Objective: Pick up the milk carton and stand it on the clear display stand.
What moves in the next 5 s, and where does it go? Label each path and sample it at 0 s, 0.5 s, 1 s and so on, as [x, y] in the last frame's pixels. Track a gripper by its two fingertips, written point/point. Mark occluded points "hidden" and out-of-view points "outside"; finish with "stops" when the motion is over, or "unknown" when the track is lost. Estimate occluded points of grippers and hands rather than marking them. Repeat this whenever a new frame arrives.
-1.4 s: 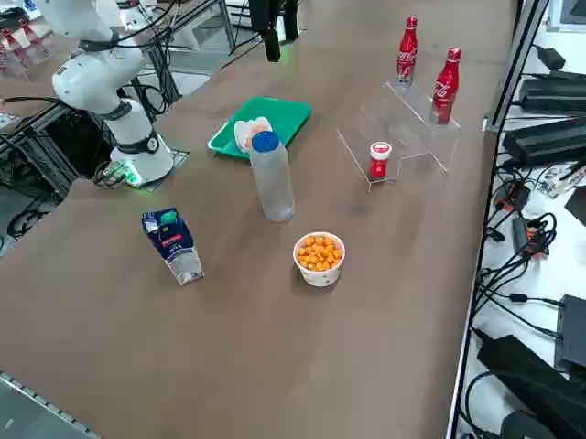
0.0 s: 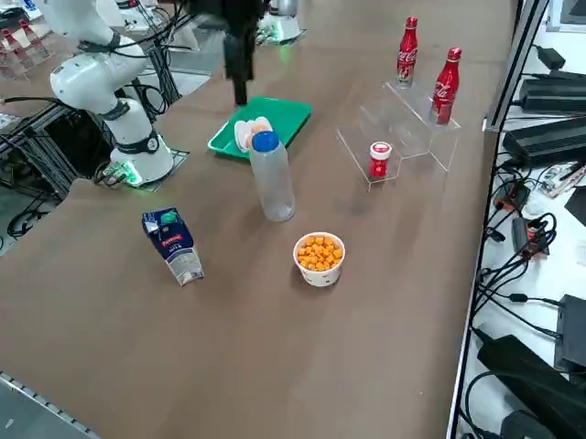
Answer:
gripper: [239, 109]/[246, 84] [219, 178]/[214, 148] [202, 207]/[193, 177] [192, 209]/[180, 182] [183, 222]/[170, 195] [180, 224]/[166, 198] [180, 231]/[166, 207] [174, 234]/[160, 209] [169, 240]/[155, 216] [169, 245]/[155, 220] [171, 247]/[159, 226]

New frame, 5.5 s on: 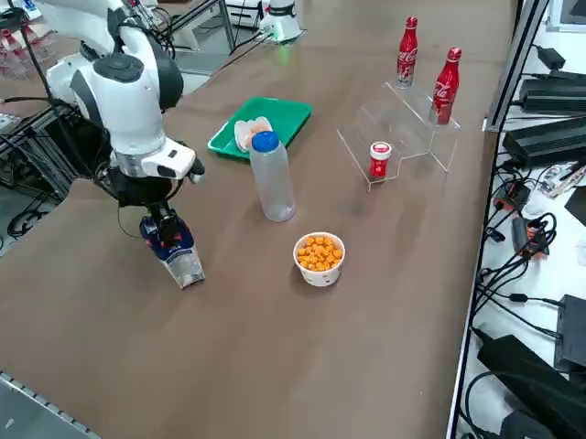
blue and white milk carton: [172, 250] [190, 211] [207, 171] [235, 136] [274, 104] [302, 88] [326, 77] [344, 74] [358, 76] [372, 78] [379, 81]
gripper: [169, 245]/[162, 232] [164, 225]/[158, 213] [197, 167]/[189, 156] [238, 114]/[232, 104] [273, 90]/[270, 80] [302, 68]/[300, 57] [327, 63]/[326, 53] [345, 63]/[344, 53] [362, 60]/[359, 51] [372, 66]/[367, 57] [380, 70]/[374, 62]

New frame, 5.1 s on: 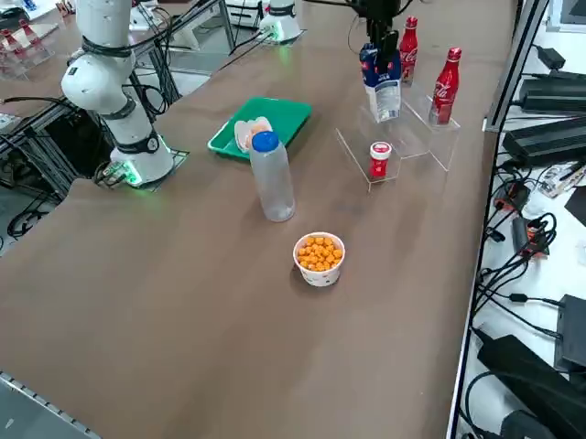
blue and white milk carton: [381, 82] [388, 87] [391, 92] [392, 96] [394, 96] [397, 96] stops
gripper: [382, 71]/[376, 63] [390, 76]/[384, 68] [392, 82]/[386, 74] [395, 85]/[387, 76] [398, 86]/[388, 73] [406, 87]/[392, 71] [416, 82]/[402, 67] [424, 73]/[410, 59] [426, 54]/[413, 41] [403, 28]/[394, 14] [362, 47]/[363, 33]

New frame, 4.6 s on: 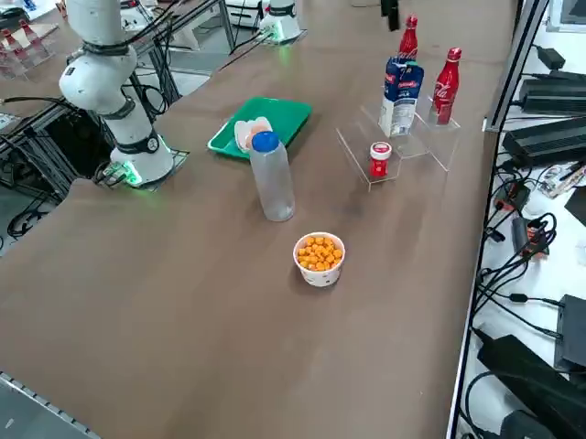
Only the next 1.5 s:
gripper: [392, 28]/[386, 15] [351, 53]/[355, 39] [313, 55]/[324, 40] [284, 59]/[299, 40]

